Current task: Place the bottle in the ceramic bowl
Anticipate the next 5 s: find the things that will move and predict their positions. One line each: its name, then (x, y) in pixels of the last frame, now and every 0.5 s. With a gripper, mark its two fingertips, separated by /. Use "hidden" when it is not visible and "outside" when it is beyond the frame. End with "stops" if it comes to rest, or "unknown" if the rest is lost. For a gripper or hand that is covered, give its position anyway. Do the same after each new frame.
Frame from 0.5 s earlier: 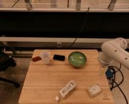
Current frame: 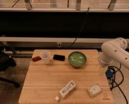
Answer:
robot's right gripper: (100, 75)/(97, 60) (100, 75)/(97, 60) (100, 75)/(97, 60) (98, 78)/(93, 63) (96, 79)/(89, 65) (93, 81)/(86, 67) (91, 83)/(82, 69) (90, 86)/(80, 73) (88, 90)/(79, 77) (88, 92)/(78, 79) (87, 93)/(77, 80)

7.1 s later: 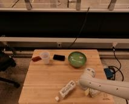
clear plastic bottle with white label: (66, 90) (66, 90) (66, 90) (66, 90) (66, 90) (66, 90) (67, 91) (67, 92) (69, 92) (72, 86) (76, 79)
robot's right gripper: (84, 93)/(76, 84) (83, 92)/(77, 85) (85, 92)/(76, 82) (85, 91)/(74, 79) (82, 94)/(70, 82) (78, 96)/(66, 85) (75, 96)/(64, 85) (72, 94)/(66, 88) (71, 91)/(70, 90) (76, 84)/(75, 83) (79, 78)/(79, 77)

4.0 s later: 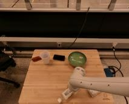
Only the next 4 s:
clear plastic bottle with white label: (69, 92) (72, 86) (76, 79) (78, 73) (78, 66) (78, 61) (78, 60) (77, 59) (76, 58)
robot's right gripper: (71, 91)/(70, 90) (76, 84)/(75, 83) (79, 78)/(79, 77) (80, 73)/(79, 72) (79, 65)/(78, 64) (81, 61)/(80, 60) (82, 62)/(79, 57) (83, 64)/(76, 54) (81, 63)/(74, 54)

